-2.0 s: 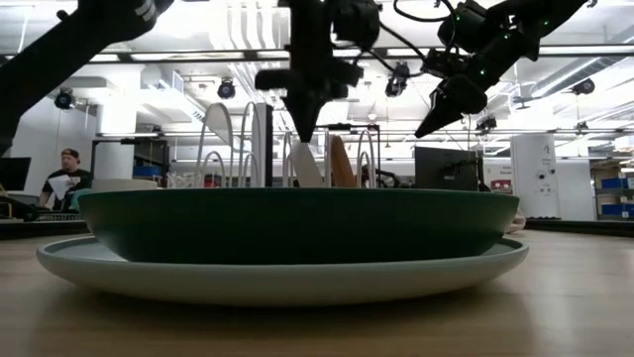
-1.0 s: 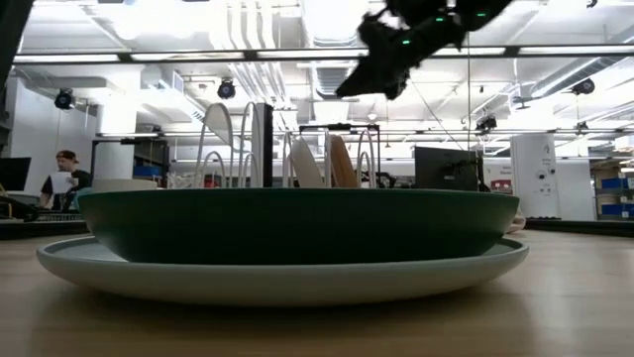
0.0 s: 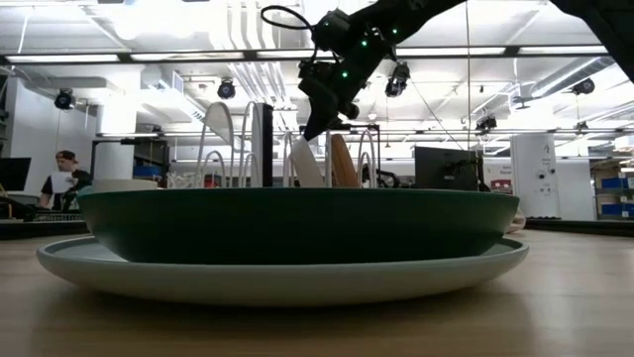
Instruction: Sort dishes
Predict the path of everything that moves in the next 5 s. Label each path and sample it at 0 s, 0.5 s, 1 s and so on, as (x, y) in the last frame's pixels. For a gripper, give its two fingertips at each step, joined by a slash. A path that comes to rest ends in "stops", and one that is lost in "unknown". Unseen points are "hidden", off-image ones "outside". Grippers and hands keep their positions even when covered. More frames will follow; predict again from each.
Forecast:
dark green deep plate: (298, 228) (298, 228) (298, 228) (298, 228) (298, 228) (298, 228) (298, 228) (299, 228) (303, 228) (320, 229) (340, 228)
large pale green plate: (282, 271) (282, 271) (282, 271) (282, 271) (282, 271) (282, 271) (282, 271) (283, 271) (288, 271) (306, 272) (330, 271)
robot's left gripper: outside outside outside outside outside (222, 58)/(222, 58) (227, 116)/(227, 116) (218, 181)/(218, 181) (210, 250)/(210, 250) (215, 284)/(215, 284) (234, 299)/(234, 299)
robot's right gripper: (304, 140)/(304, 140) (301, 138)/(301, 138) (306, 140)/(306, 140) (329, 108)/(329, 108) (398, 117)/(398, 117) (453, 156)/(453, 156) (448, 175)/(448, 175) (429, 160)/(428, 163) (407, 165)/(406, 183) (403, 182)/(400, 206) (411, 187)/(410, 208)

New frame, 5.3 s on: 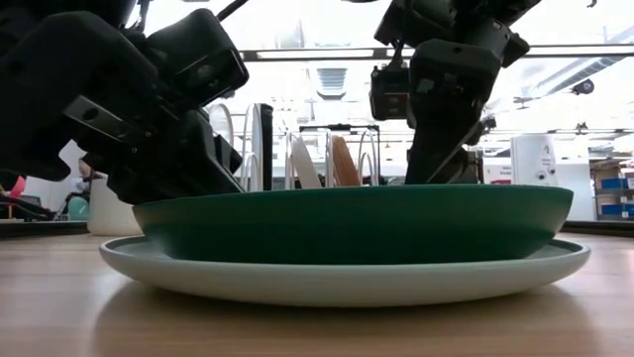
floral patterned plate: hidden hidden hidden (391, 172) (382, 120) (363, 58) (335, 18) (308, 59) (293, 93) (290, 111) (292, 117)
dark green deep plate: (353, 228) (355, 230) (357, 231) (361, 232) (370, 229) (378, 227) stops
large pale green plate: (345, 271) (345, 270) (345, 269) (346, 268) (350, 265) stops
robot's left gripper: (246, 298)/(246, 298) (258, 287)/(258, 287) (264, 280)/(264, 280) (260, 242)/(260, 242) (241, 192)/(241, 192) (227, 102)/(227, 102) (192, 51)/(192, 51) (172, 91)/(172, 91) (131, 75)/(131, 75) stops
robot's right gripper: (410, 198)/(409, 218) (396, 197)/(395, 221) (384, 214)/(381, 240) (368, 173)/(367, 180) (390, 107)/(388, 108) (380, 26)/(378, 26) outside (316, 30)/(315, 28) (294, 66)/(292, 64) (292, 81)/(290, 80) (294, 87)/(293, 86)

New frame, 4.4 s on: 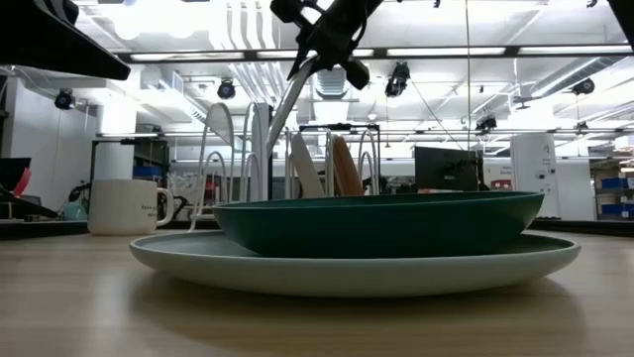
floral patterned plate: (289, 110) (291, 116) (293, 121) (289, 121) (284, 120) (282, 120) (280, 132) (278, 151) (274, 164) (270, 172) (268, 175)
robot's left gripper: (128, 74)/(128, 74) (128, 75)/(128, 75) (128, 75)/(128, 75) (128, 76)/(128, 76) (128, 76)/(128, 76) (128, 76)/(128, 76) (127, 79)/(127, 79) (127, 80)/(127, 80) (127, 81)/(127, 81) (127, 85)/(127, 85) (126, 94)/(126, 94)
robot's right gripper: (291, 81)/(290, 79) (294, 86)/(293, 85) (295, 93)/(293, 91) (292, 93)/(290, 92) (289, 92)/(287, 90) (287, 90)/(286, 89) (282, 107)/(281, 106) (278, 119)/(277, 118) (279, 131)/(277, 130) (275, 146)/(273, 145) (272, 148)/(270, 147)

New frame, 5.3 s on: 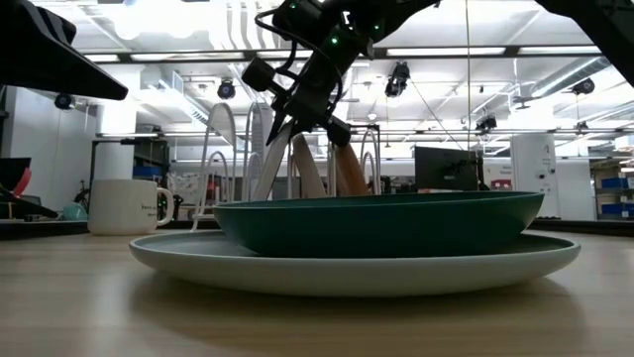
robot's left gripper: (125, 95)/(125, 95) (126, 94)/(126, 94) (125, 94)/(125, 94) (126, 94)/(126, 94) (126, 95)/(126, 95) (125, 95)/(125, 95) (125, 95)/(125, 95) (125, 95)/(125, 95) (139, 83)/(139, 83) (176, 64)/(176, 64) (190, 68)/(190, 68)
robot's right gripper: (272, 149)/(270, 148) (271, 150)/(268, 148) (271, 150)/(267, 147) (271, 150)/(265, 146) (266, 145)/(262, 142) (259, 123)/(253, 118) (254, 107)/(249, 103) (259, 101)/(256, 98) (311, 50)/(311, 49) (374, 35)/(374, 36) (410, 104)/(410, 105)

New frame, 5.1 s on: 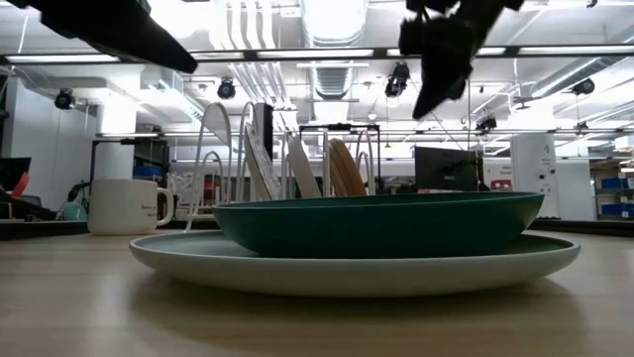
dark green deep plate: (378, 227) (378, 227) (378, 227) (378, 227) (378, 227) (378, 227) (378, 227) (389, 220) (407, 209) (388, 108) (345, 30)
large pale green plate: (355, 263) (355, 263) (355, 263) (355, 263) (355, 263) (355, 263) (355, 263) (367, 262) (387, 261) stops
robot's left gripper: (197, 70)/(197, 70) (213, 102)/(213, 102) (213, 125)/(213, 125) (214, 132)/(214, 132) (213, 136)/(213, 136) (214, 135)/(214, 135) (214, 134)/(214, 134) (215, 133)/(215, 133) (216, 131)/(216, 131) (208, 117)/(208, 117) (190, 15)/(190, 15)
robot's right gripper: (414, 118)/(414, 119) (439, 171)/(439, 171) (432, 168)/(432, 174) (430, 176)/(433, 189) (427, 178)/(430, 194) (422, 175)/(426, 190) (419, 201)/(424, 214) (416, 221)/(418, 228) (403, 198)/(403, 198) (397, 108)/(397, 109) outside

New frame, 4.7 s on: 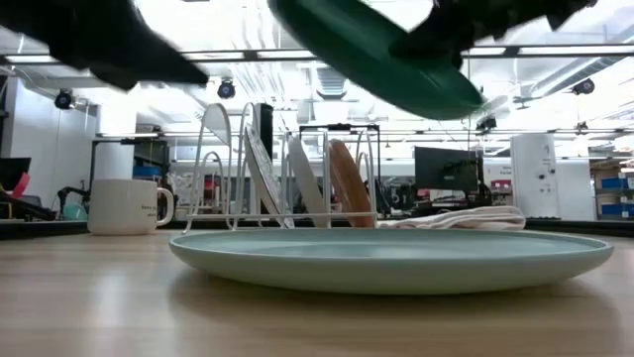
dark green deep plate: (374, 52) (325, 15) (308, 14) (291, 12) (273, 32) (263, 59) (254, 87) (248, 108) (244, 133) (241, 152) (237, 164)
robot's left gripper: (206, 82)/(206, 82) (175, 9)/(175, 9) (169, 11)/(169, 11) (164, 15)/(164, 15) (159, 29)/(159, 29) (147, 42)/(147, 42) (140, 51)/(140, 51) (136, 52)/(136, 52) (133, 51)/(133, 51) (132, 55)/(132, 55) (130, 56)/(130, 56)
robot's right gripper: (389, 53)/(389, 53) outside outside outside outside outside (257, 24)/(257, 23) (251, 48)/(251, 47) (245, 72)/(244, 71) (240, 91)/(240, 91) (237, 107)/(236, 104)

